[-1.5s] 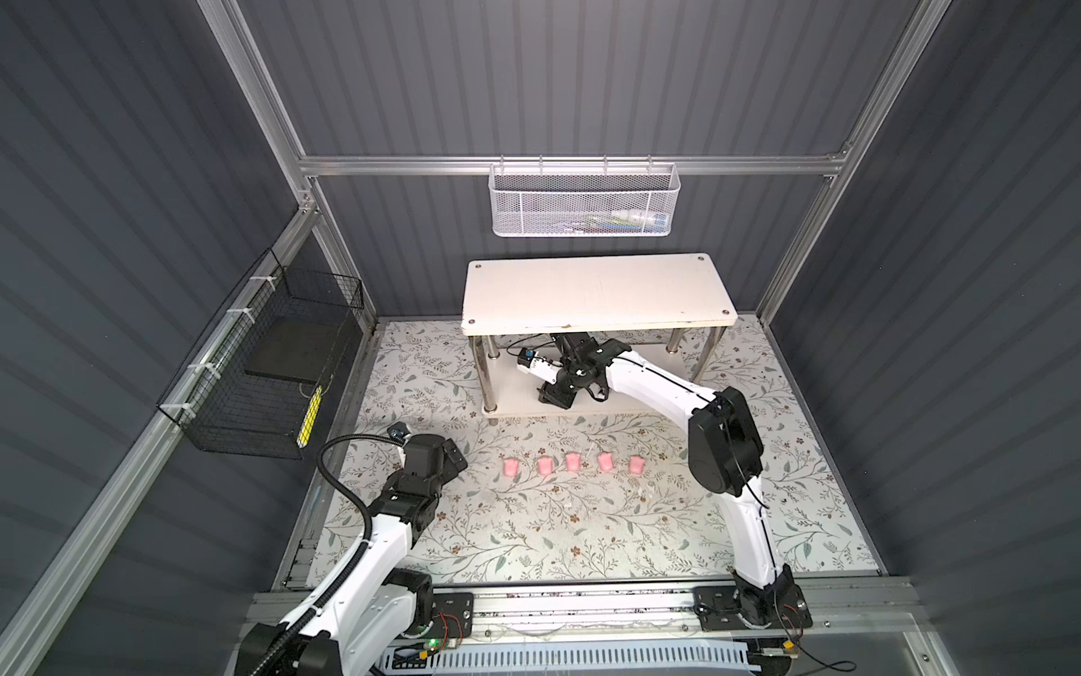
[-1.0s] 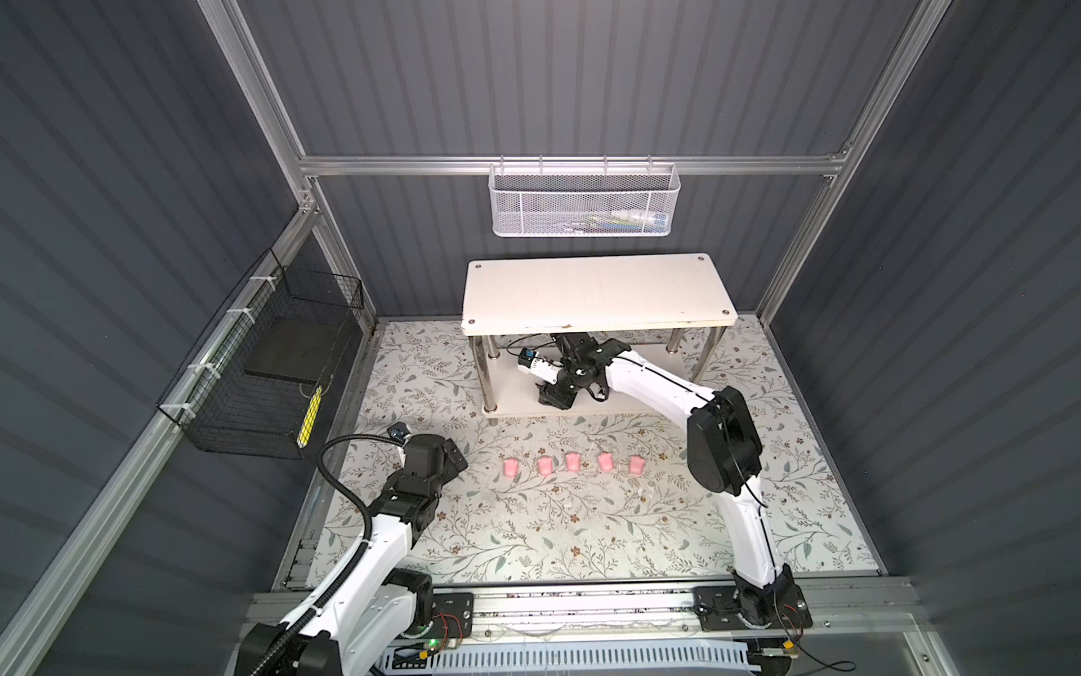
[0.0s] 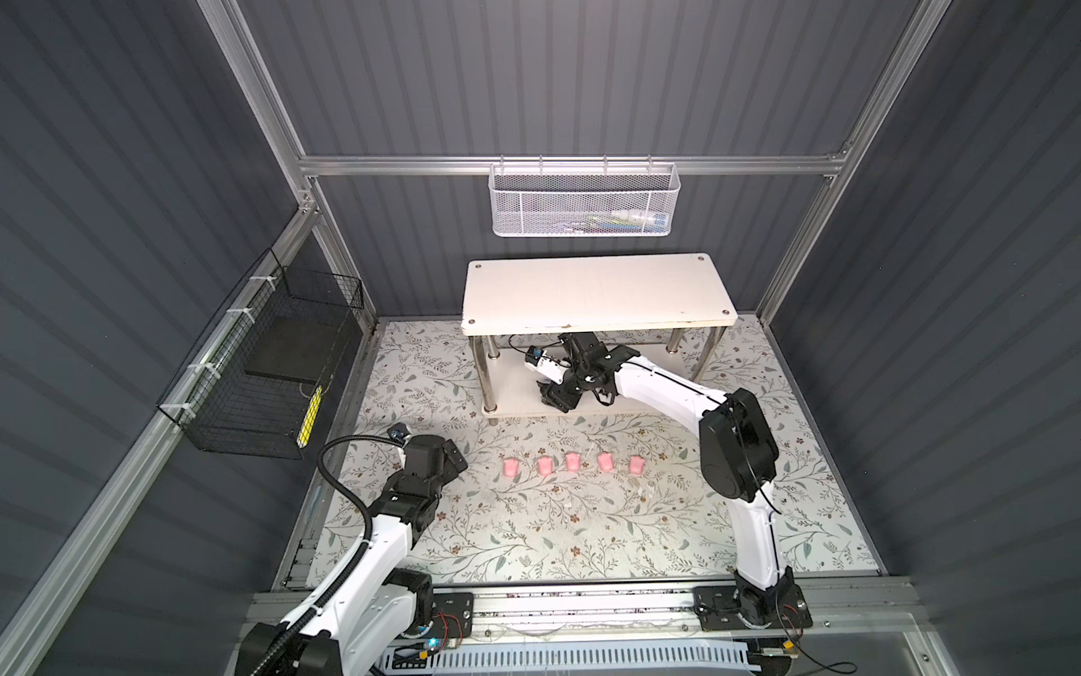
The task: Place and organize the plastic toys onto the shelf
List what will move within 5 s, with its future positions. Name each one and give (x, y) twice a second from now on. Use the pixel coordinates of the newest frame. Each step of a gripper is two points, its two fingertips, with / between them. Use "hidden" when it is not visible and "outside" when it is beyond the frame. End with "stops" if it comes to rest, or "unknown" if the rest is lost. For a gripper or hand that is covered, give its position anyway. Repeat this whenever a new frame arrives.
robot's right gripper: (543, 403)/(554, 381) (548, 408)/(562, 383) (552, 408)/(568, 382) (564, 420)/(582, 393) (586, 413)/(612, 390) (588, 404)/(619, 390) (579, 389)/(610, 378) stops

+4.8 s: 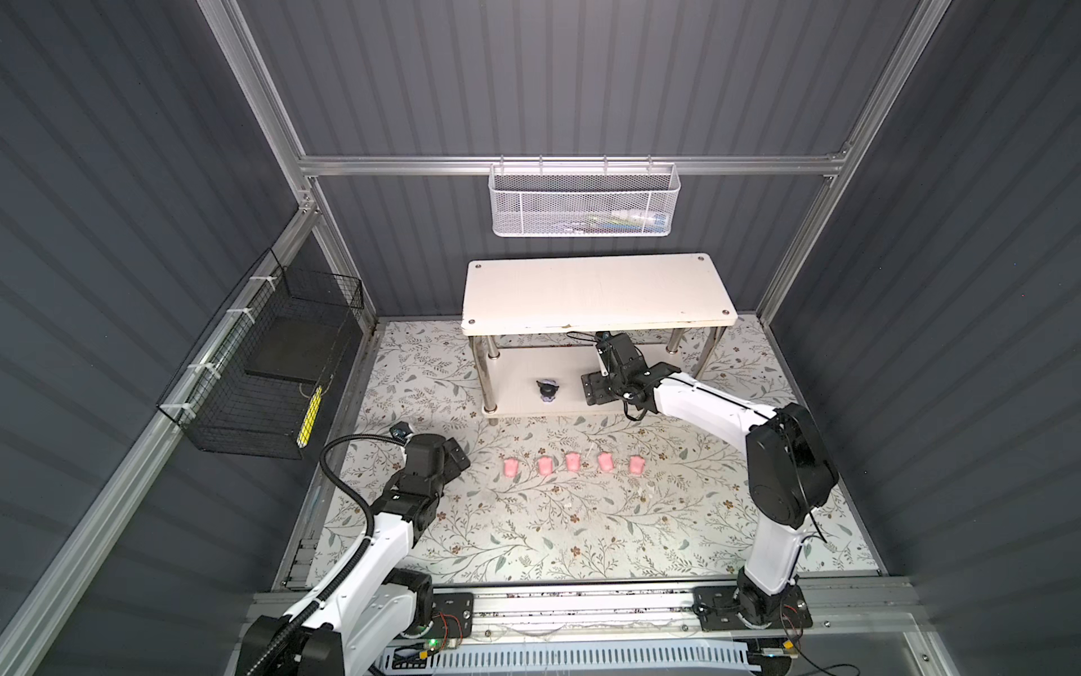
robot's right gripper: (585, 387)/(618, 378) (583, 387)/(615, 379) (581, 389)/(613, 380) (578, 389)/(609, 380) (575, 388)/(606, 379) (579, 389)/(611, 379) (583, 385)/(616, 375) (579, 405)/(613, 389) (589, 447)/(625, 433) (619, 461)/(651, 465) (622, 461)/(647, 467)

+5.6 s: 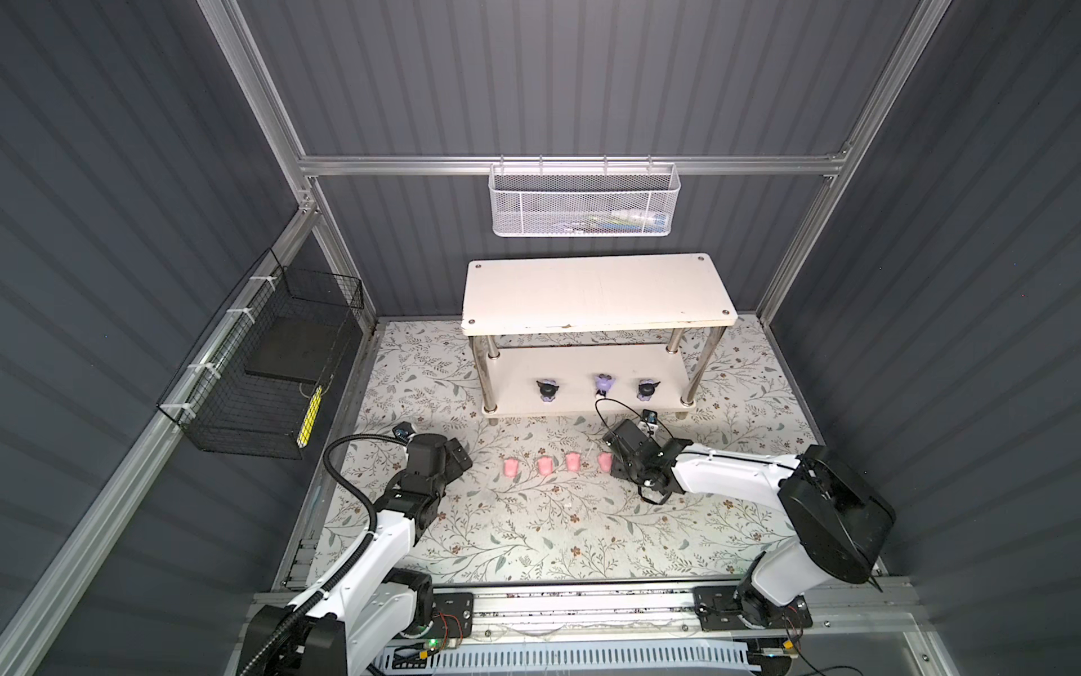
pink toy: hidden hidden hidden hidden (677, 358) hidden hidden hidden hidden hidden (696, 289)
robot's right gripper: (618, 460)/(643, 466) (624, 461)/(648, 468) (627, 462)/(641, 466) (639, 456)/(649, 457) (675, 400)/(689, 397) (669, 336)/(684, 333) (675, 290)/(690, 287) (687, 290)/(702, 288) (686, 293)/(700, 291) (682, 294)/(703, 291) (681, 290)/(712, 286)

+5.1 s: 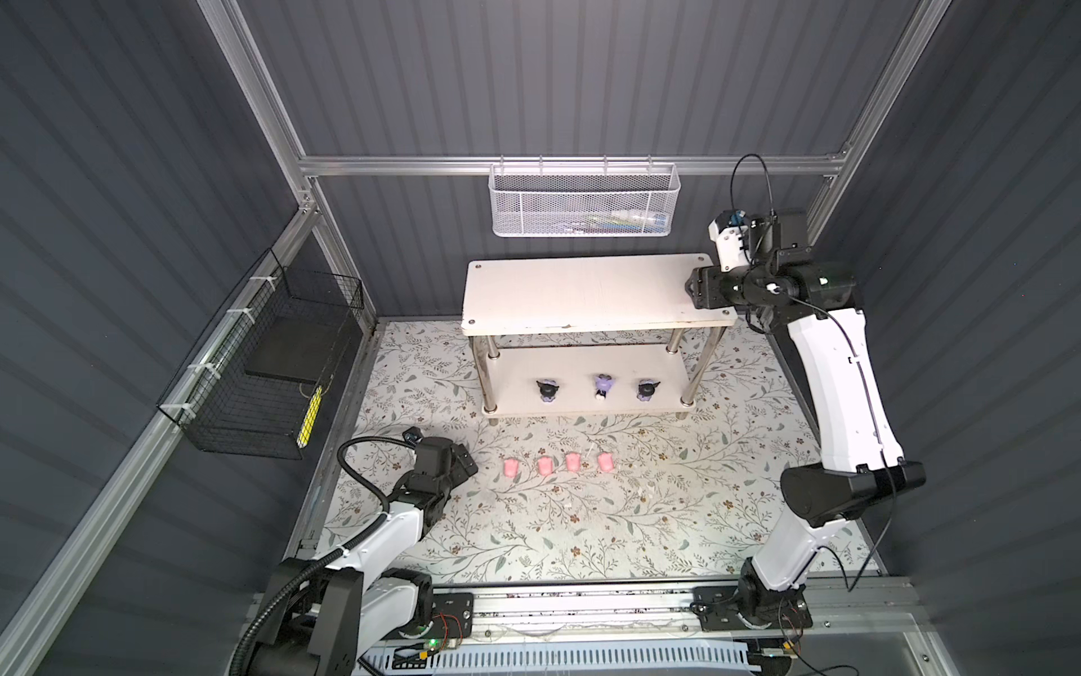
pink toy: (606, 461) (606, 461) (606, 461) (606, 461) (606, 461) hidden hidden hidden hidden hidden (630, 409)
robot's right gripper: (684, 287)/(717, 282) (687, 313)/(722, 304) (652, 426)/(680, 411) (614, 468)/(640, 457) (589, 470)/(615, 464) (589, 462)/(616, 459) (592, 461)/(615, 459) (593, 464)/(612, 463) (597, 463)/(610, 462) (604, 458)/(615, 456) (625, 416)/(638, 412)

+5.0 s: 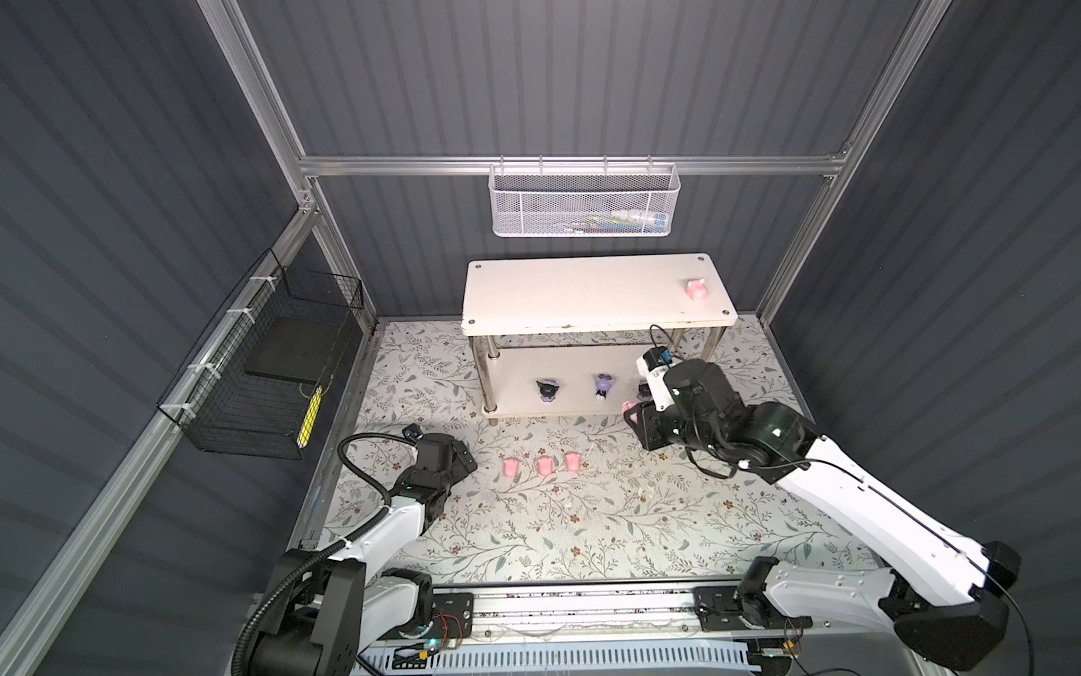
pink toy: (630, 409) (657, 326) hidden hidden hidden hidden hidden (659, 284) stops
robot's right gripper: (625, 416)/(638, 413) (649, 333)/(664, 330) (650, 292)/(664, 290) (652, 293)/(666, 291) (654, 292)/(668, 290) (649, 288)/(664, 287) (649, 289)/(667, 286) (649, 284)/(671, 282) (665, 295)/(690, 289) (629, 417)/(646, 405) (575, 467)/(595, 457)

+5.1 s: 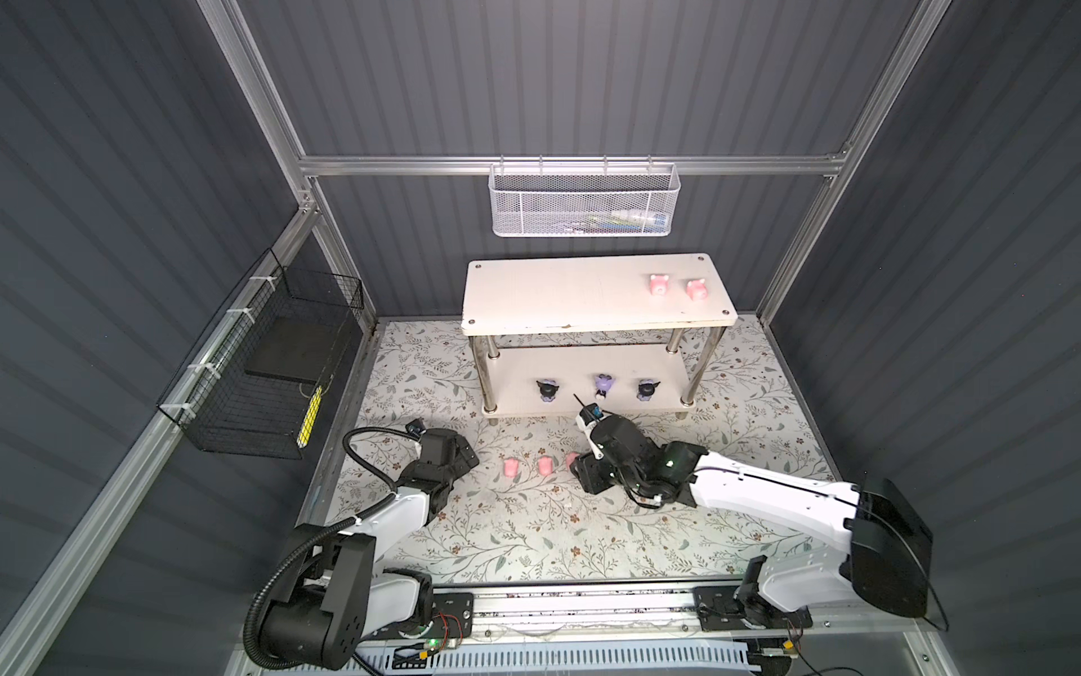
pink toy: (573, 461) hidden hidden hidden hidden hidden (627, 402) (629, 367) (630, 311) hidden hidden
robot's right gripper: (571, 468)/(591, 459) (560, 472)/(584, 467) (560, 468)/(584, 463) (562, 467)/(582, 463) (567, 468)/(581, 465) (571, 466)/(583, 463) (603, 438)/(617, 433) (628, 378)/(643, 371) (623, 324)/(638, 320) (610, 306)/(625, 301) (611, 301)/(626, 297)

